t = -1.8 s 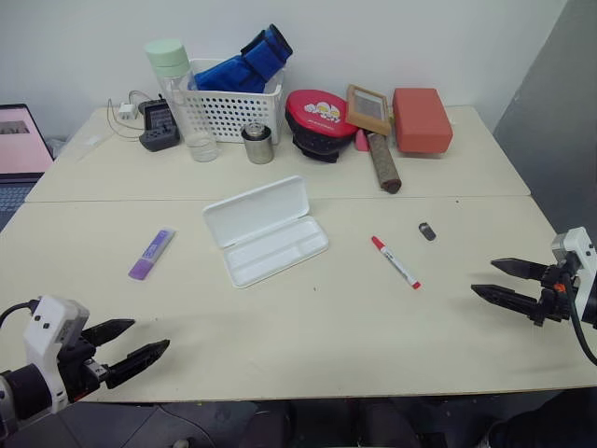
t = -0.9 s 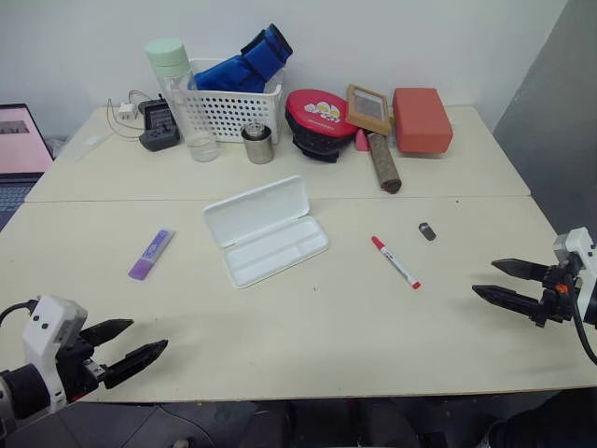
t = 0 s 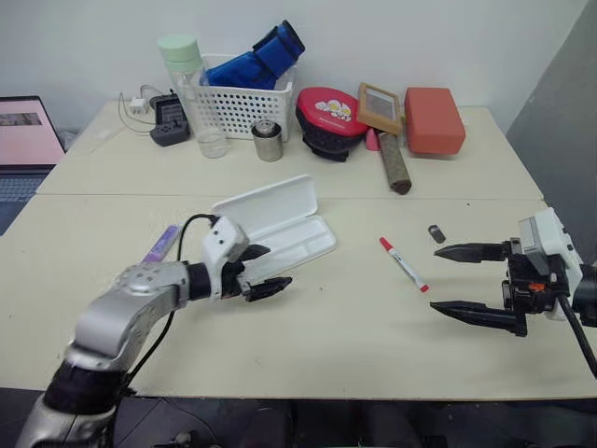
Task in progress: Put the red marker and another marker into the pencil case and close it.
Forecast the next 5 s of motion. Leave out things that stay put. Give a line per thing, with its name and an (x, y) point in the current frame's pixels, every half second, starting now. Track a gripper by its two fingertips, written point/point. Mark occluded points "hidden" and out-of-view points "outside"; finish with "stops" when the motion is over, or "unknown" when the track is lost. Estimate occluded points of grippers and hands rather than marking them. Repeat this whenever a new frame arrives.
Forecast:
white hinged pencil case: (272, 230) (272, 230) (273, 231) (275, 234) (288, 251) (305, 279) (305, 286) stops
left gripper: (271, 249)/(292, 279) (285, 256)/(300, 282) (290, 261)/(300, 279) (291, 266)/(297, 277) (296, 287)/(301, 294) (305, 320)/(308, 328) (306, 327)/(308, 340) (293, 299)/(301, 320) (270, 249)/(288, 279) (265, 225)/(284, 263) (281, 227)/(292, 276)
right gripper: (434, 253)/(429, 303) (439, 246)/(431, 296) (446, 233)/(433, 281) (453, 224)/(438, 273) (458, 229)/(444, 279) (459, 243)/(446, 295) (456, 242)/(444, 294) (451, 239)/(439, 291) (445, 234)/(433, 286) (438, 231)/(421, 275) (416, 248)/(396, 278)

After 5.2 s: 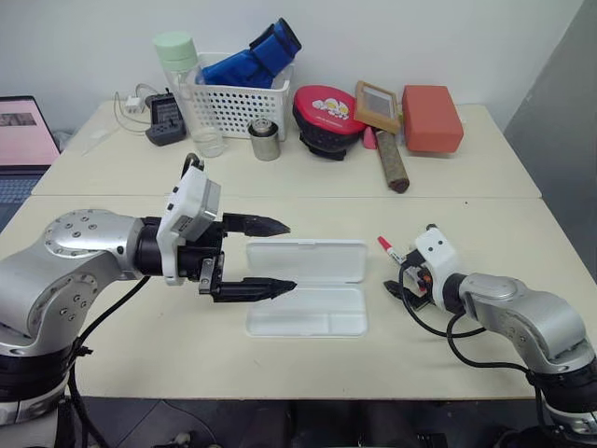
red and white marker: (403, 264) (400, 262) (400, 257) (369, 238) (342, 264) (315, 290) (306, 301) stops
small dark grey eraser: (435, 233) (432, 231) (430, 231) (424, 230) stops
left gripper: (290, 230)/(298, 284) (294, 224)/(301, 279) (291, 223)/(298, 278) (268, 219)/(276, 273) (246, 230)/(254, 285) (224, 241)/(233, 297) (203, 244)/(216, 293) (168, 243)/(193, 273) (134, 241)/(169, 253) (134, 249)/(166, 256) (142, 254)/(165, 259)
right gripper: (404, 260)/(383, 284) (405, 260)/(394, 273) (406, 256)/(400, 265) (377, 235)/(371, 247) (349, 258)/(346, 271) (322, 281)/(321, 294) (311, 269)/(311, 294) (315, 226)/(311, 263) (320, 182)/(312, 233) (324, 175)/(315, 228) (331, 176)/(322, 231)

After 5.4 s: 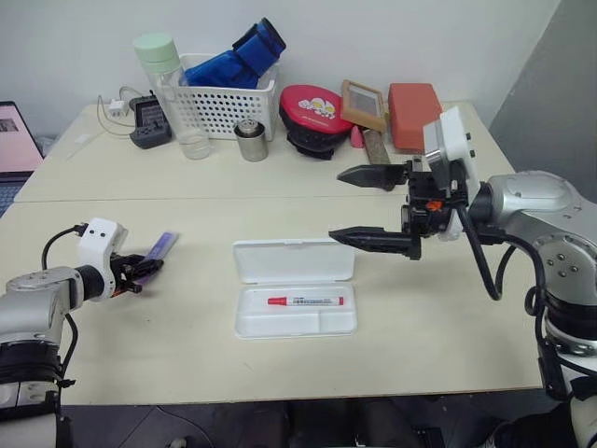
flat purple marker: (156, 257) (247, 237) (272, 298) (275, 320) stops
small dark grey eraser: (422, 229) (419, 228) (422, 228) (423, 229) (423, 229) (423, 229) (423, 229) (423, 229) (424, 231) (424, 232) (362, 289)
left gripper: (149, 259)/(164, 262) (238, 236)/(249, 253) (267, 290)/(271, 312) (272, 311)/(271, 333) (274, 310)/(273, 331) (282, 301)/(279, 346) (324, 220)/(336, 267) (346, 180)/(366, 224) (350, 178)/(369, 223) (350, 183)/(367, 230) (298, 249)/(298, 301)
right gripper: (337, 177)/(328, 233) (373, 199)/(371, 262) (384, 212)/(379, 275) (383, 220)/(376, 282) (382, 223)/(375, 285) (383, 224)/(375, 286) (411, 200)/(388, 237) (423, 217)/(404, 231) (426, 225)/(414, 234) (425, 228)/(419, 234) (355, 285)/(355, 296)

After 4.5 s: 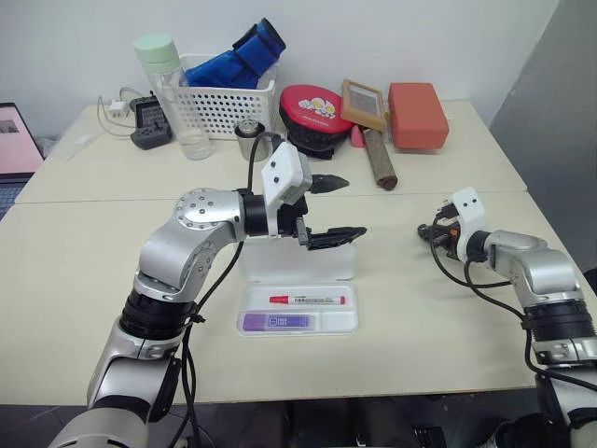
white hinged pencil case: (296, 287) (296, 287) (296, 287) (296, 287) (296, 287) (296, 287) (292, 287) (291, 287) (291, 298) (293, 307) (294, 309)
small dark grey eraser: (424, 232) (362, 289) (349, 309) (343, 311) (336, 314) (331, 315) (329, 316) (328, 316) (328, 316) hidden hidden
left gripper: (350, 183)/(367, 230) (298, 249)/(298, 301) (296, 252)/(295, 308) (295, 254)/(295, 310) (295, 257)/(295, 312) (288, 252)/(291, 307) (231, 241)/(244, 290) (206, 237)/(224, 283) (207, 236)/(225, 283) (224, 247)/(236, 296) (240, 253)/(247, 305)
right gripper: (425, 228)/(419, 234) (355, 285)/(355, 296) (343, 303)/(342, 314) (339, 295)/(339, 319) (335, 287)/(335, 325) (334, 273)/(336, 323) (319, 224)/(318, 243) (310, 218)/(308, 224) (308, 249)/(307, 254) (313, 282)/(313, 287) (315, 297)/(315, 302)

